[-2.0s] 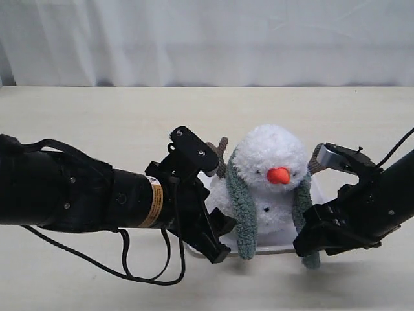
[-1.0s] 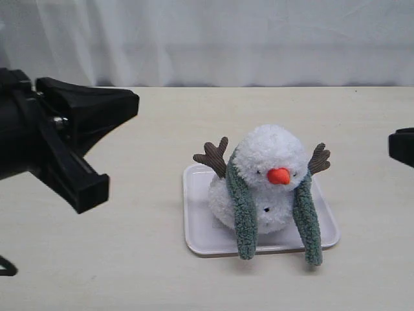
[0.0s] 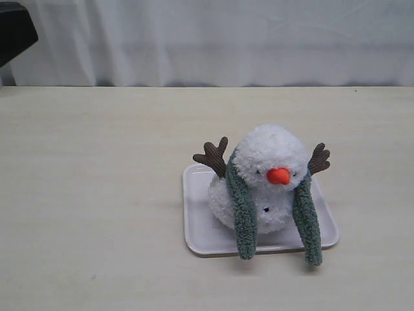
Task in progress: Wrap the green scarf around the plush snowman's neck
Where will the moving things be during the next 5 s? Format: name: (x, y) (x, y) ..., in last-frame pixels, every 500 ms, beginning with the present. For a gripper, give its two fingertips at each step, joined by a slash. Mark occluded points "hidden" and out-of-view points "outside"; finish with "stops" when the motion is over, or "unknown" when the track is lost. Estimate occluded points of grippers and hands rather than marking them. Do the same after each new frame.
robot's left gripper: (17, 14)/(17, 14) (18, 16)/(18, 16) outside outside outside outside outside outside outside stops

